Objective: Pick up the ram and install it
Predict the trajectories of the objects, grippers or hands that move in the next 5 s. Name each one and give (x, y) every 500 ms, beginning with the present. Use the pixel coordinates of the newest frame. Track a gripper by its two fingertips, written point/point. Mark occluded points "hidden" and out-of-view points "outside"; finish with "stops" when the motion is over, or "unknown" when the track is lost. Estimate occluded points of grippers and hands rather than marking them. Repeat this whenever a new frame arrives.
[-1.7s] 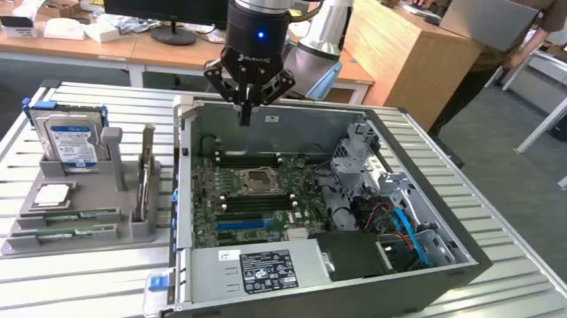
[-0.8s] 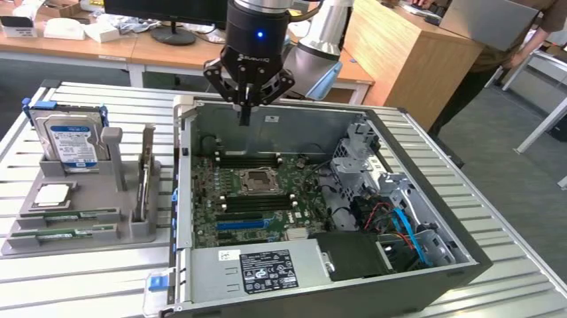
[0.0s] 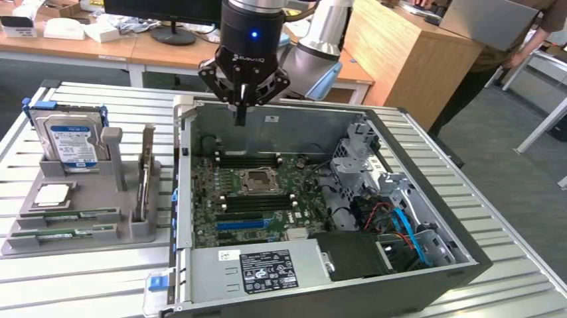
gripper: (239, 123)/(239, 123) (235, 123)/(235, 123) (230, 123)/(230, 123) (225, 124)/(225, 124) (221, 124)/(221, 124) (218, 124)/(217, 124) (214, 124)/(214, 124) (211, 124)/(211, 124) (209, 124)/(208, 124) stops

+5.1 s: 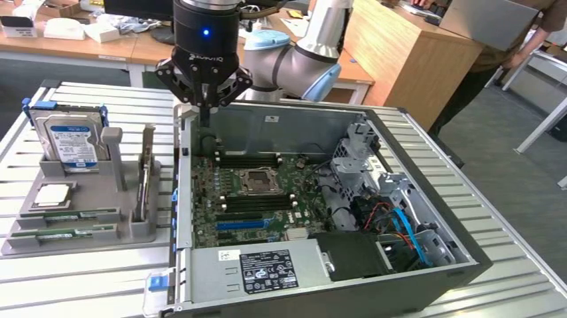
gripper: (204, 125)/(204, 125) (202, 125)/(202, 125) (200, 125)/(200, 125) (198, 125)/(197, 125) (196, 125)/(195, 125) (193, 126)/(193, 126) (189, 126)/(189, 126) (184, 126)/(184, 126) (178, 126)/(178, 126) (174, 126)/(174, 126) (169, 127)/(169, 127)

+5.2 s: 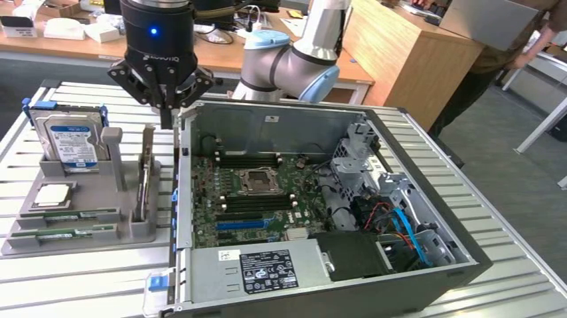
gripper: (168, 127)/(167, 127) (163, 127)/(163, 127) (157, 127)/(157, 127) (151, 127)/(151, 127) (145, 127)/(144, 127) (137, 127)/(137, 127) (130, 127)/(130, 127) (123, 127)/(123, 127) (115, 128)/(115, 128) (108, 128)/(108, 128) (102, 128)/(101, 128)

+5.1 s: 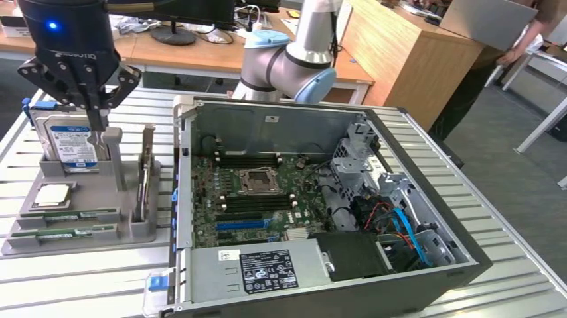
gripper: (100, 128)/(100, 128) (92, 128)/(92, 128) (86, 129)/(86, 129) (81, 129)/(81, 129) (76, 129)/(76, 129) (72, 130)/(71, 130) (66, 130)/(66, 130) stops

